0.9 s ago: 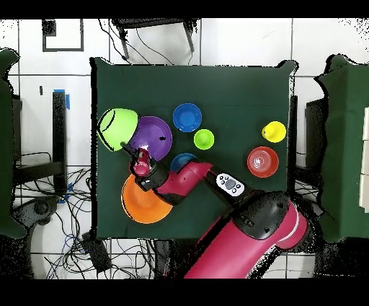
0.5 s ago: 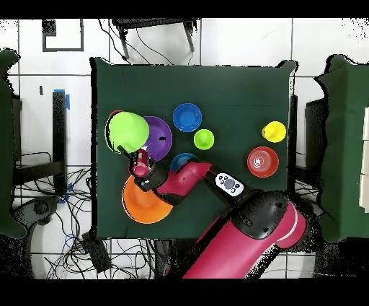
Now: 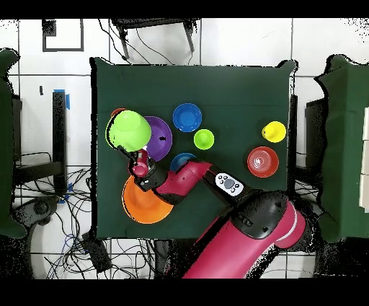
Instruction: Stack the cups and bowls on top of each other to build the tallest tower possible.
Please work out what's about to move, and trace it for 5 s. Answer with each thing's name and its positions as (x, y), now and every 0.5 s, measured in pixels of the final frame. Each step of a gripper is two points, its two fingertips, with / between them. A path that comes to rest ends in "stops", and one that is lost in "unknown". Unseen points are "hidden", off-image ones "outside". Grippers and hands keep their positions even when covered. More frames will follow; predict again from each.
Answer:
large green bowl: (129, 131) (129, 131) (137, 134) (153, 137) (152, 139) (151, 148) (148, 139) (147, 136) stops
red cup: (121, 118) (121, 118) (126, 114) (133, 105) (134, 95) (134, 95) (135, 100) (136, 105) stops
large orange bowl: (148, 197) (148, 197) (148, 197) (149, 203) (151, 204) (148, 206) (137, 213) (133, 216) (132, 216) (132, 216) hidden
light blue bowl: (185, 168) (185, 168) (191, 169) (201, 169) (208, 174) (212, 175) (211, 163) stops
gripper: (122, 146)/(123, 140) (122, 146)/(123, 140) (126, 151)/(128, 145) (133, 156)/(136, 152) (138, 158)/(141, 154) (140, 157)/(144, 154) (142, 151)/(147, 150) (129, 145)/(136, 145) (123, 134)/(133, 135) (122, 120)/(134, 123) (137, 133)/(148, 140)

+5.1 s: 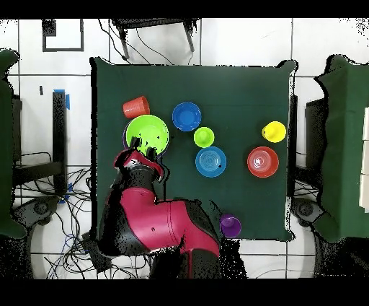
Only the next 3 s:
gripper: (143, 139)/(154, 147) (155, 146)/(165, 154) (149, 158)/(159, 165) (138, 176)/(148, 182) (127, 195)/(137, 199) (135, 198)/(145, 202) (151, 184)/(162, 189)

